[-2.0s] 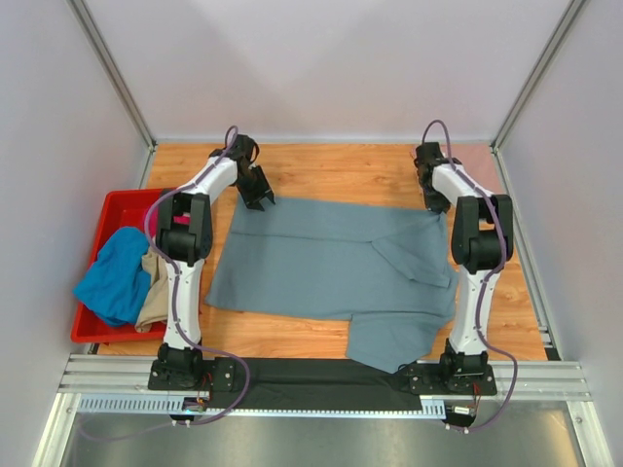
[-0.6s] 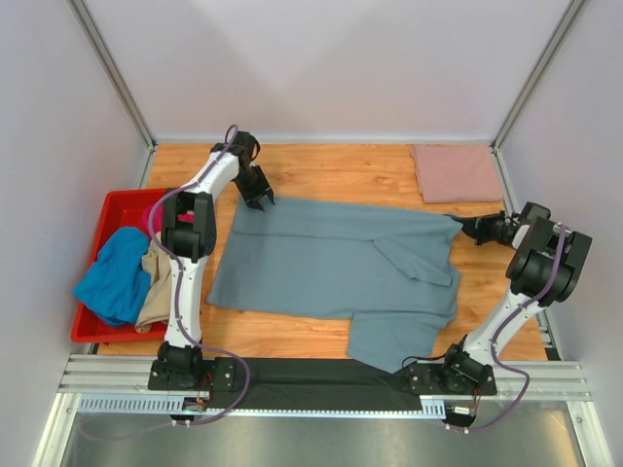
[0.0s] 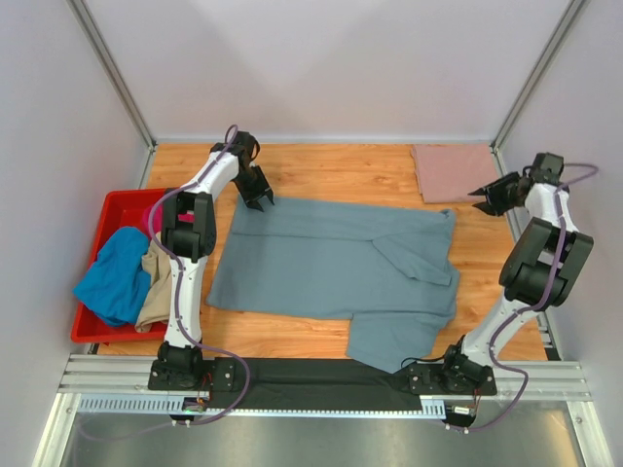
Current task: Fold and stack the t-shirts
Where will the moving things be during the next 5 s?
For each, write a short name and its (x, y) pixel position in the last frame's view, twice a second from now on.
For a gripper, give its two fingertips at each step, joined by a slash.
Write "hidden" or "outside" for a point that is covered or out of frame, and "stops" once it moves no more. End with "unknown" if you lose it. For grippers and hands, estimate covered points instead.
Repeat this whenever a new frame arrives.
robot's left gripper: (262, 211)/(272, 205) (262, 211)/(272, 205) (262, 211)/(272, 205) (262, 211)/(272, 205) (262, 211)/(272, 205) (263, 211)/(272, 205) (262, 209)/(273, 202) (266, 203)/(276, 196) (264, 202)/(273, 195) (263, 201)/(272, 193) (259, 200)/(268, 192)
robot's right gripper: (470, 195)/(473, 204) (441, 200)/(452, 204) (445, 209)/(454, 211) (443, 213)/(445, 214) (466, 231)/(466, 231) (461, 218)/(462, 221) (459, 197)/(465, 207) (454, 216)/(458, 221) (459, 233)/(459, 233) (454, 221)/(460, 227) (450, 234)/(457, 242)

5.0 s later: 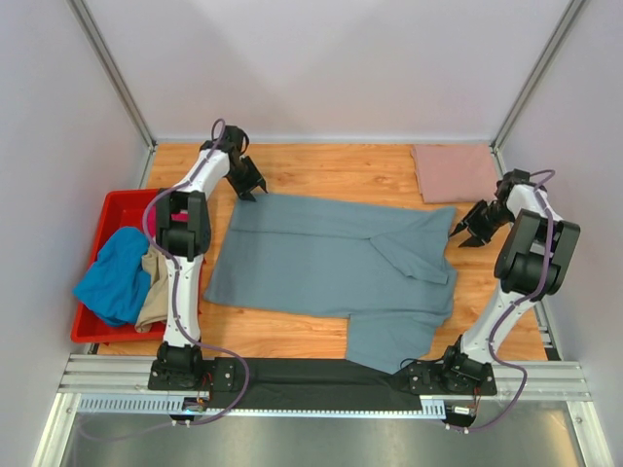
robot's left gripper: (257, 199)/(267, 192) (338, 224)/(347, 221) (376, 255)/(387, 251) (386, 257)/(395, 253) (389, 255)/(390, 255) (389, 256)/(389, 256) (384, 260)/(384, 260) (379, 252)/(389, 249) (377, 277)/(389, 276) (381, 268)/(394, 266) (391, 261)/(391, 261)
robot's right gripper: (451, 236)/(459, 245) (435, 263)/(445, 270) (440, 272)/(449, 279) (436, 278)/(446, 285) (438, 280)/(449, 286) (434, 282)/(446, 288) (440, 281)/(452, 288) (439, 278)/(451, 285) (435, 283)/(445, 289) (437, 285)/(437, 285) (433, 283)/(433, 283)

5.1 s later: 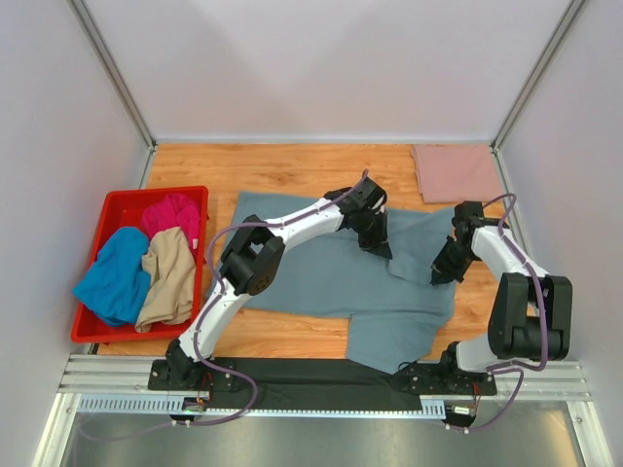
robot's left gripper: (392, 258)/(392, 258) (383, 256)/(383, 256) (377, 266)/(378, 266) (341, 238)/(350, 237) (290, 197)/(297, 193) (287, 194)/(295, 191) (285, 191)/(292, 187) (284, 189)/(292, 185) (291, 189)/(299, 184) (280, 188)/(289, 183) (304, 177)/(311, 174)
robot's right gripper: (432, 282)/(432, 282) (428, 284)/(428, 284) (426, 299)/(426, 299) (436, 259)/(449, 270) (451, 227)/(459, 235) (447, 226)/(448, 226) (451, 230)/(451, 230) (454, 228)/(456, 231) (456, 214)/(460, 220) (458, 215)/(458, 215) (458, 215)/(458, 215)

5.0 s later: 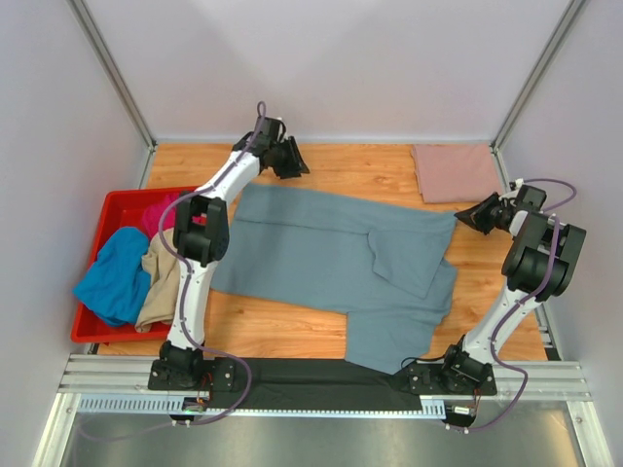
robot's left gripper: (302, 175)/(309, 172) (301, 188)/(307, 185) (301, 188)/(309, 184) (326, 214)/(336, 211) (367, 266)/(377, 265) (371, 263)/(381, 263) (373, 263)/(374, 263) (355, 264)/(366, 265) (330, 295)/(341, 297) (300, 261)/(312, 259) (286, 263)/(299, 262)
robot's right gripper: (458, 215)/(458, 215) (460, 219)/(460, 219) (461, 213)/(461, 214) (458, 234)/(465, 244) (433, 279)/(443, 289) (429, 290)/(440, 300) (430, 294)/(441, 304) (431, 297)/(442, 306) (408, 345)/(420, 351) (419, 298)/(429, 305) (447, 289)/(457, 295)

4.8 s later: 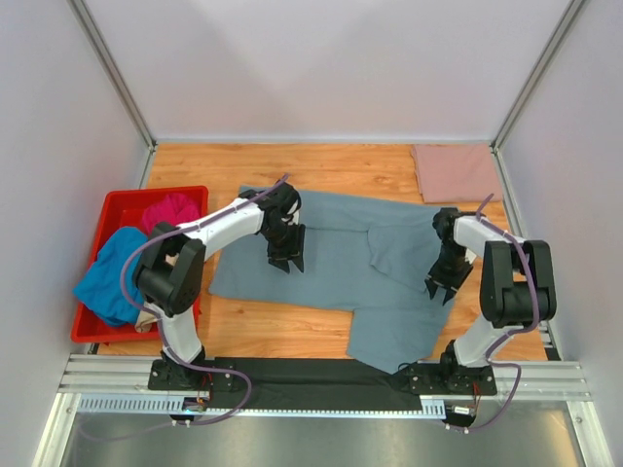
grey-blue t-shirt: (343, 262) (358, 264) stops
robot's left gripper: (290, 271)/(302, 270) (263, 271)/(277, 269) (258, 277)/(273, 273) (243, 295)/(260, 287) (235, 302)/(251, 292) (229, 305)/(244, 296) (226, 306)/(237, 299) (224, 293)/(229, 284) (231, 312)/(235, 303) (235, 311)/(240, 301) (238, 307)/(239, 305)
robot's right gripper: (434, 298)/(445, 303) (453, 275)/(463, 280) (438, 327)/(445, 335) (432, 343)/(440, 355) (435, 344)/(436, 346) (435, 337)/(435, 337) (434, 334)/(434, 334) (434, 327)/(434, 327) (436, 327)/(436, 327) (439, 328)/(439, 328) (443, 324)/(443, 324)

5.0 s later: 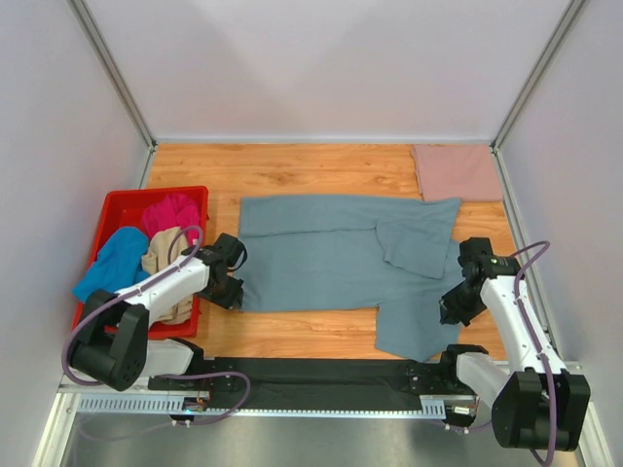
grey-blue t-shirt: (359, 264) (359, 264) (359, 264) (359, 264) (360, 264) (361, 263) (361, 262) (360, 255) (359, 246) (356, 241) (354, 238)
robot's left gripper: (238, 306)/(238, 306) (236, 301)/(239, 297) (234, 315)/(242, 302) (238, 311)/(239, 309) (241, 305)/(241, 305) (246, 299)/(246, 299) (247, 293)/(247, 293) (244, 279)/(244, 279) (243, 260)/(243, 260) (244, 252)/(244, 252) (245, 244)/(245, 244)
robot's right gripper: (444, 322)/(444, 322) (449, 315)/(449, 315) (441, 333)/(447, 341) (438, 328)/(447, 340) (439, 335)/(447, 348) (446, 334)/(452, 344) (454, 331)/(454, 331) (457, 295)/(457, 295) (458, 265)/(458, 265) (457, 251)/(457, 251) (456, 239)/(456, 239)

